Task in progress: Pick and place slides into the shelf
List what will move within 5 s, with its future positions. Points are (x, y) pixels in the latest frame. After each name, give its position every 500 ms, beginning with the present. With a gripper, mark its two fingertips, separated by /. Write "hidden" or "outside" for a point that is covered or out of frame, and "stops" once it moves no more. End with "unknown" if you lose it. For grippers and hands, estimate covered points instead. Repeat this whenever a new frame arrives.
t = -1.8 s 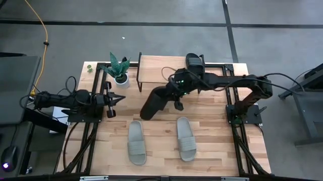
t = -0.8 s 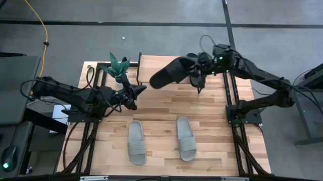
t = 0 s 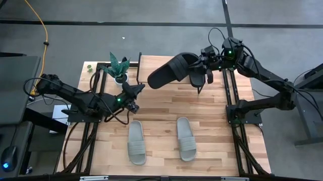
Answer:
black slide sandal: (174, 70) (174, 70) (175, 65) (175, 66) (174, 68) (172, 71) (170, 74) (168, 76) (166, 74) (163, 70) (165, 68)
robot's left gripper: (145, 85)/(145, 85) (148, 86)/(148, 87) (151, 86)/(151, 87) (151, 84)/(151, 85) (151, 85)/(151, 85) (151, 85)/(151, 86) (152, 86)/(152, 86) (152, 87)/(152, 87) (151, 85)/(151, 86) (154, 87)/(154, 87) (156, 86)/(157, 87)
robot's right gripper: (187, 68)/(187, 68) (190, 65)/(190, 65) (190, 63)/(190, 63) (191, 62)/(191, 62) (190, 64)/(190, 64) (188, 69)/(188, 69) (185, 73)/(185, 73) (183, 73)/(183, 73) (183, 72)/(182, 68) (187, 61)/(189, 55) (190, 65)/(194, 58)

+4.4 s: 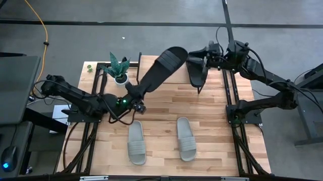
black slide sandal: (163, 70) (165, 69) (167, 67) (169, 66) (175, 65) (181, 63) (182, 64) (179, 62) (179, 64) (174, 63) (174, 63)
robot's left gripper: (152, 84)/(152, 85) (156, 86)/(156, 87) (156, 82)/(157, 83) (165, 79)/(165, 80) (173, 79)/(174, 80) (176, 76)/(176, 77) (177, 77)/(178, 79) (176, 75)/(177, 76) (176, 76)/(177, 77) (172, 74)/(173, 75) (175, 76)/(175, 78)
robot's right gripper: (187, 60)/(189, 54) (188, 66)/(191, 59) (197, 71)/(202, 64) (203, 73)/(208, 66) (204, 73)/(208, 67) (204, 73)/(208, 67) (204, 74)/(208, 67) (204, 74)/(208, 67) (203, 74)/(208, 67) (203, 76)/(207, 70) (204, 77)/(208, 70)

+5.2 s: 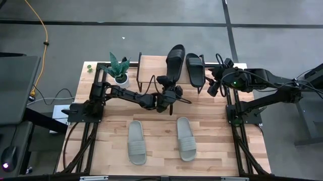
black slide sandal: (175, 64) (176, 67) (177, 67) (178, 67) (178, 67) (179, 68) stops
robot's left gripper: (174, 76)/(175, 77) (175, 78)/(176, 80) (177, 78)/(178, 79) (178, 79)/(179, 80) (179, 80)/(179, 81) (180, 81)/(180, 82) (180, 81)/(182, 84) (181, 83)/(183, 87) (185, 86)/(188, 91) (181, 84)/(183, 88) (179, 80)/(181, 84)

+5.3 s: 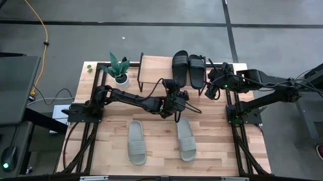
robot's left gripper: (177, 77)/(179, 81) (170, 66)/(172, 71) (152, 41)/(158, 47) (161, 47)/(165, 55) (158, 49)/(163, 57) (158, 49)/(163, 57) (158, 49)/(163, 57) (158, 50)/(162, 57) (157, 55)/(161, 63) (158, 73)/(159, 81) (155, 89)/(154, 96)
robot's right gripper: (203, 81)/(207, 75) (204, 79)/(208, 73) (196, 72)/(200, 66) (188, 67)/(191, 62) (185, 68)/(185, 68) (184, 70)/(184, 70) (182, 73)/(182, 73) (181, 71)/(181, 71) (182, 71)/(182, 71) (182, 88)/(182, 88) (185, 102)/(185, 102)

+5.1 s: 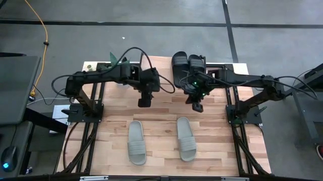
grey slide sandal: (186, 139) (186, 139) (186, 139) (186, 139) (186, 139) (186, 139) (186, 140) (187, 141) (187, 137) (188, 132) (186, 116)
robot's left gripper: (154, 91)/(153, 97) (154, 95)/(152, 102) (149, 94)/(148, 101) (147, 92)/(147, 99) (146, 92)/(145, 99) (145, 92)/(145, 99) (145, 92)/(144, 99) (145, 92)/(144, 99) (145, 92)/(144, 99) (145, 92)/(144, 99) (145, 89)/(145, 95)
robot's right gripper: (185, 104)/(185, 104) (188, 115)/(188, 114) (188, 123)/(187, 122) (186, 127)/(185, 125) (185, 135)/(184, 134) (185, 138)/(184, 136) (189, 141)/(189, 140) (189, 145)/(188, 144) (188, 145)/(188, 144) (189, 136)/(189, 136) (189, 122)/(189, 122)

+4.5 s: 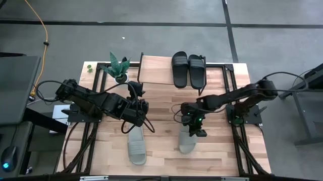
grey slide sandal: (188, 132) (186, 116) (185, 95) (185, 76) (188, 66) (187, 63) (186, 64) (184, 65) stops
robot's left gripper: (145, 92)/(144, 99) (145, 89)/(145, 95) (146, 85)/(146, 91) (149, 81)/(148, 85) (153, 80)/(151, 84) (164, 82)/(161, 86) (167, 75)/(164, 79) (172, 79)/(169, 82) (171, 77)/(169, 78) stops
robot's right gripper: (189, 136)/(189, 136) (189, 122)/(189, 122) (182, 102)/(182, 102) (186, 82)/(186, 82) (189, 71)/(189, 71) (186, 70)/(186, 70) (186, 71)/(186, 71) (186, 71)/(186, 71) (186, 72)/(186, 72) (186, 72)/(186, 72) (186, 71)/(185, 69)

